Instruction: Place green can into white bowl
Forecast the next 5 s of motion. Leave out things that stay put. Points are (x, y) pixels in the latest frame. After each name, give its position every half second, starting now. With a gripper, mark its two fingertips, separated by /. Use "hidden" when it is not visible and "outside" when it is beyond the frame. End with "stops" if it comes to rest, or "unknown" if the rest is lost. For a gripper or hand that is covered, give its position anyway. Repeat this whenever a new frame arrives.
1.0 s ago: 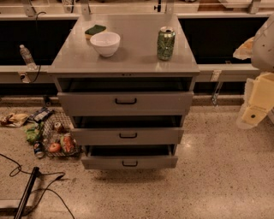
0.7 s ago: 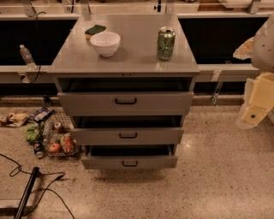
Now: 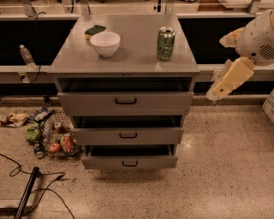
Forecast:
green can: (166, 44) (166, 44) (166, 44) (166, 44) (166, 44) (166, 44) (166, 44) (166, 44) (165, 44) (162, 43) (153, 32)
robot gripper: (212, 98)/(208, 92) (191, 88)/(190, 82) (188, 78)/(189, 72) (179, 68)/(181, 62) (169, 56)/(172, 49) (166, 52)/(170, 45) (163, 47)/(167, 41) (156, 44)/(160, 36) (150, 42)/(155, 34) (149, 37)/(155, 31) (142, 25)/(148, 19)

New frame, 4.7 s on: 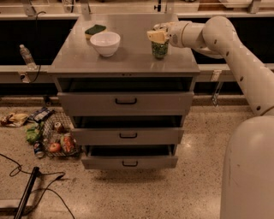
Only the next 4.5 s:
green can: (160, 42) (150, 27) (141, 20) (130, 18) (112, 17) (101, 16) (102, 18) (103, 23) (101, 32) (100, 37)
robot gripper: (148, 35)/(155, 30) (139, 20)/(145, 14) (131, 12)/(137, 7) (119, 9)/(126, 5) (101, 8)/(108, 4) (89, 7)/(97, 3) (91, 10)/(98, 5) (91, 15)/(99, 10) (86, 22)/(95, 15) (85, 22)/(94, 15)

